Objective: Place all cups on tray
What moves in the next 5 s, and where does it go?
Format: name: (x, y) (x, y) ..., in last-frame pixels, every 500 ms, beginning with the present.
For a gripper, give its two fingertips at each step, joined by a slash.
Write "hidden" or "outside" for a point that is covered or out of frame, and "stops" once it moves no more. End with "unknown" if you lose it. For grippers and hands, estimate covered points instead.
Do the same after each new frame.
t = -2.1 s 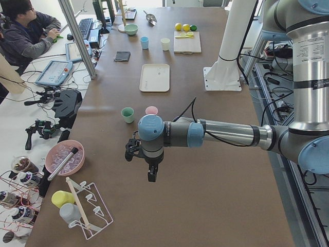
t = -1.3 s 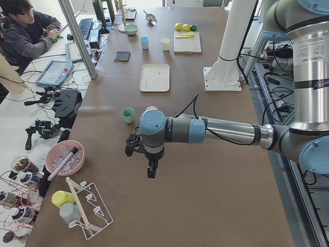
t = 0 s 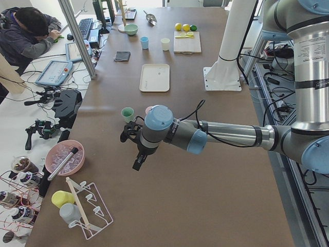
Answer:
green cup: (127, 115) hidden hidden hidden (129, 115) (129, 115) (129, 115) (132, 106) (138, 90) (144, 74) (148, 73)
robot's left gripper: (135, 166)/(145, 150) (116, 149)/(128, 134) (117, 136)/(127, 122) (120, 127)/(128, 114) (123, 121)/(129, 110) (124, 120)/(128, 112) (123, 119)/(126, 114) (125, 112)/(125, 112) (125, 90)/(125, 89) (141, 75)/(141, 74) (153, 76)/(153, 75)
robot's right gripper: (168, 3)/outside (160, 0)/outside (158, 9)/(157, 5) (155, 20)/(155, 15) (153, 25)/(154, 20) (153, 27)/(153, 23) (153, 28)/(153, 23) (153, 30)/(153, 24) (151, 32)/(152, 27) (147, 35)/(147, 31) (143, 37)/(145, 33)

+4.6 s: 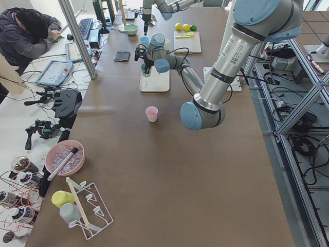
green cup: (146, 70) (149, 74) (152, 77) (151, 79) (146, 79) (145, 81) (146, 82) (147, 83) hidden hidden hidden
blue cup: (144, 43) (144, 43) (144, 43) (144, 43) (144, 43) hidden hidden hidden hidden hidden (152, 66)
robot's left gripper: (145, 73)/(145, 73) (154, 77)/(154, 77) (154, 81)/(154, 81) (149, 82)/(149, 82) (144, 81)/(144, 81) (145, 82)/(145, 82) (142, 80)/(143, 73) (136, 83)/(139, 73) (133, 98)/(139, 89) (135, 111)/(141, 101) (138, 116)/(144, 106)
robot's right gripper: (146, 36)/(147, 31) (143, 37)/(144, 33) (144, 40)/(145, 36) (145, 40)/(146, 38) (145, 41)/(146, 39) (145, 40)/(145, 40) (145, 39)/(145, 39) (146, 43)/(146, 42) (152, 55)/(152, 55) (153, 62)/(153, 61) (149, 63)/(152, 59)

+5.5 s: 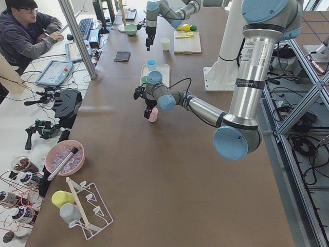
pink cup: (152, 114) (152, 108) (153, 97) (156, 83) (157, 83) (157, 83) (158, 82) (158, 82) (158, 82) hidden hidden
cream cup: (165, 44) (165, 44) (165, 44) (165, 44) hidden hidden hidden hidden (161, 45) (162, 51) (162, 61)
robot's left gripper: (147, 118)/(152, 108) (150, 118)/(151, 115) (150, 102)/(150, 101) (156, 86)/(156, 86) (159, 83)/(159, 83) (157, 83)/(158, 80) (152, 76)/(155, 66) (145, 76)/(148, 65) (141, 81)/(145, 71) (133, 97)/(139, 87) (130, 103)/(137, 92)
robot's right gripper: (148, 52)/(152, 46) (151, 40)/(153, 35) (158, 35)/(159, 30) (162, 34)/(163, 29) (163, 34)/(164, 29) (164, 35)/(164, 30) (166, 39)/(167, 35) (167, 41)/(167, 41) (163, 43)/(163, 43) (163, 49)/(164, 49) (163, 58)/(163, 58)

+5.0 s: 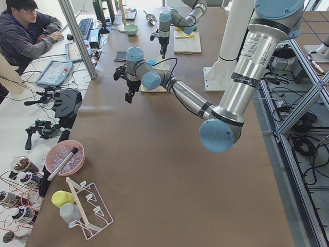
robot's left gripper: (130, 103)/(137, 92) (130, 103)/(136, 92) (130, 116)/(137, 105) (140, 152)/(145, 137) (144, 171)/(149, 153) (146, 174)/(151, 156) (149, 175)/(153, 157) (151, 177)/(156, 159) stops
robot's right gripper: (163, 59)/(163, 59) (161, 59)/(163, 57) (153, 46)/(155, 41) (152, 28)/(151, 23) (155, 12)/(154, 7) (166, 8)/(165, 3) stops

